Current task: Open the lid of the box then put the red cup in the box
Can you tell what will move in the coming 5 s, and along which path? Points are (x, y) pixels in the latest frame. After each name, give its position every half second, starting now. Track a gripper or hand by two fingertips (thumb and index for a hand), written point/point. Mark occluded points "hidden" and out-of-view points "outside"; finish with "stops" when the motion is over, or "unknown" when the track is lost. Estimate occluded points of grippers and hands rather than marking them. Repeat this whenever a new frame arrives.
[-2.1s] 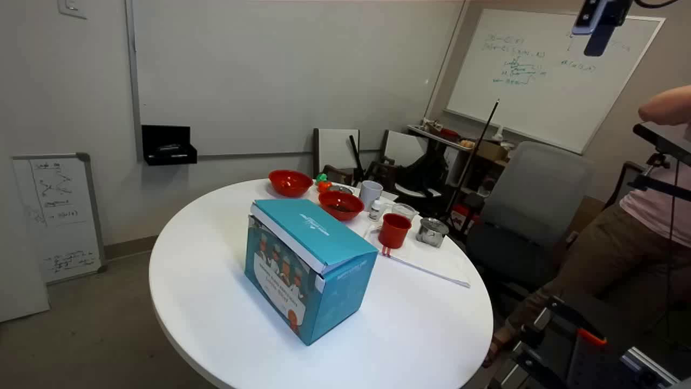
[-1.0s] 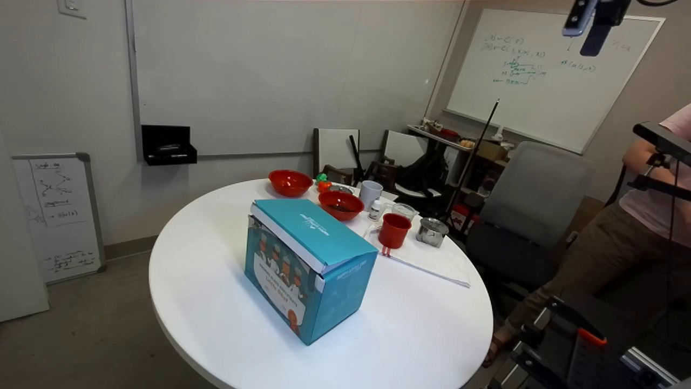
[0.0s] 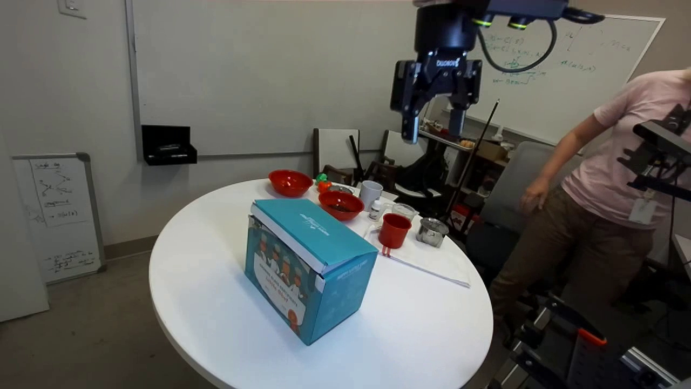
teal cardboard box: (310, 268) (310, 268) (310, 268) (310, 268) (310, 268) (310, 268) (310, 268) (310, 267) (310, 266) (312, 262) (318, 253)
human hand on the left: (541, 209)/(528, 214) (503, 203)/(495, 206) (501, 205)/(493, 207) stops
human hand on the right: outside (604, 257)/(604, 268) (591, 252)/(592, 260) stops
gripper: (452, 133)/(410, 141) (440, 144)/(398, 155) (425, 162)/(384, 174) (382, 183)/(337, 203) (341, 212)/(298, 242) (331, 216)/(292, 247) (331, 220)/(293, 251) (332, 221)/(295, 252) (329, 198)/(291, 226) (338, 172)/(298, 195) (376, 167)/(337, 184)

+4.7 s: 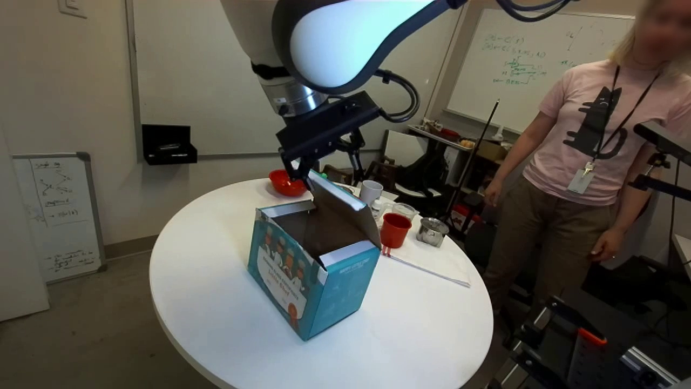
teal cardboard box: (314, 258) (321, 248) (324, 247) (329, 248) (335, 249) (337, 250) (338, 250) (338, 250) (339, 250) (340, 253) (339, 257)
human hand on the right: (592, 253)/(592, 260) (592, 254)/(592, 261) (591, 254)/(590, 261) (583, 250)/(583, 259) (572, 245)/(574, 254) (573, 244)/(574, 253) (579, 245)/(579, 254) (580, 246)/(581, 254) (581, 246)/(582, 255) stops
gripper: (352, 167)/(312, 187) (395, 171)/(355, 185) (415, 178)/(374, 185) (425, 177)/(382, 179) (434, 189)/(392, 187) (444, 197)/(403, 193) (444, 189)/(403, 183) (456, 189)/(414, 185) (459, 197)/(417, 193) (451, 215)/(411, 211) (449, 224)/(411, 219)

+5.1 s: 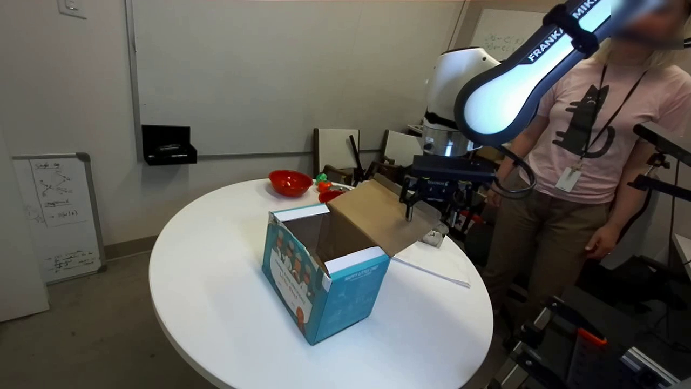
teal cardboard box: (339, 257) (336, 261) (333, 264) stops
human hand on the left: (499, 204)/(491, 207) (501, 208)/(493, 211) (502, 209)/(495, 212) (504, 209)/(496, 213) (508, 210)/(500, 214) (529, 220)/(519, 223) (561, 229)/(550, 231) (568, 229)/(557, 233) stops
human hand on the right: (586, 249)/(587, 257) (592, 251)/(592, 259) (595, 251)/(595, 260) (598, 251)/(598, 260) (606, 255)/(605, 263) (645, 276)/(641, 285) outside outside outside outside outside
gripper: (449, 224)/(410, 219) (447, 242)/(409, 235) (436, 251)/(399, 241) (421, 266)/(383, 251) (420, 266)/(382, 250) (420, 264)/(382, 249) (426, 251)/(387, 240) (439, 229)/(401, 217) (471, 215)/(436, 198) (473, 212)/(440, 193) (449, 240)/(417, 222)

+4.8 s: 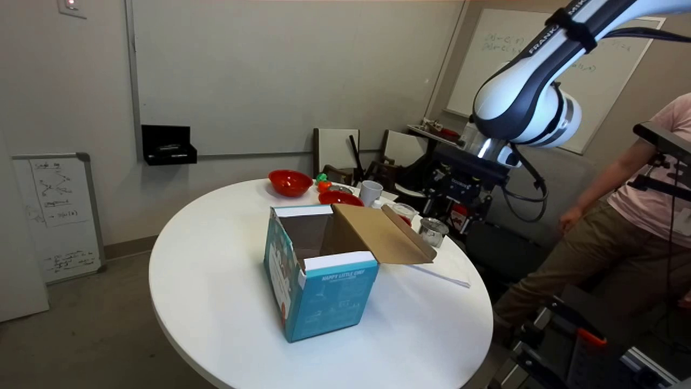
red cup: (394, 231) (394, 231) (394, 231) (394, 231) (394, 231) (394, 231) (394, 231) hidden hidden (385, 192) (387, 175)
gripper: (460, 231)/(426, 213) (442, 233)/(413, 215) (446, 212)/(421, 194) (431, 217)/(407, 201) (429, 227)/(406, 212) (423, 234)/(402, 221) (414, 236)/(402, 228) (406, 231)/(404, 230) (400, 211)/(398, 210) (398, 187)/(397, 186) (402, 169)/(401, 167)

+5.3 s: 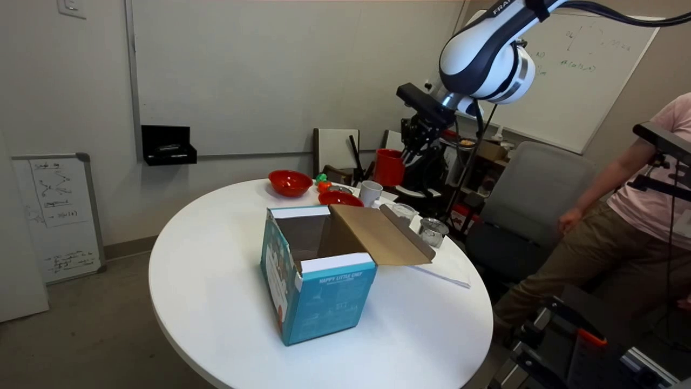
red cup: (389, 169) (358, 175) (333, 188) (321, 215) (316, 243) (311, 260) hidden hidden hidden hidden hidden
human hand on the left: (572, 229)/(561, 234) (571, 229)/(560, 234) (570, 229)/(559, 234) (569, 228)/(558, 233) (569, 228)/(558, 233) (569, 228)/(558, 233) (555, 218)/(544, 223) (540, 208)/(529, 211) (525, 198)/(514, 200) (539, 216)/(528, 220) (551, 232)/(541, 238)
human hand on the right: outside outside (683, 297)/(679, 304) (682, 296)/(677, 304) (682, 296)/(677, 304) (682, 296)/(677, 304) (662, 283)/(659, 291) (640, 268)/(640, 277) (619, 254)/(621, 263) (642, 263)/(642, 272) (662, 271)/(661, 281)
gripper: (403, 163)/(401, 161) (370, 160)/(368, 158) (351, 176)/(348, 175) (339, 202)/(337, 201) (335, 233)/(332, 232) (331, 249)/(328, 248) (328, 265)/(325, 265) (334, 267)/(314, 259) (341, 248)/(307, 232) (362, 218)/(326, 203) (403, 194)/(362, 184)

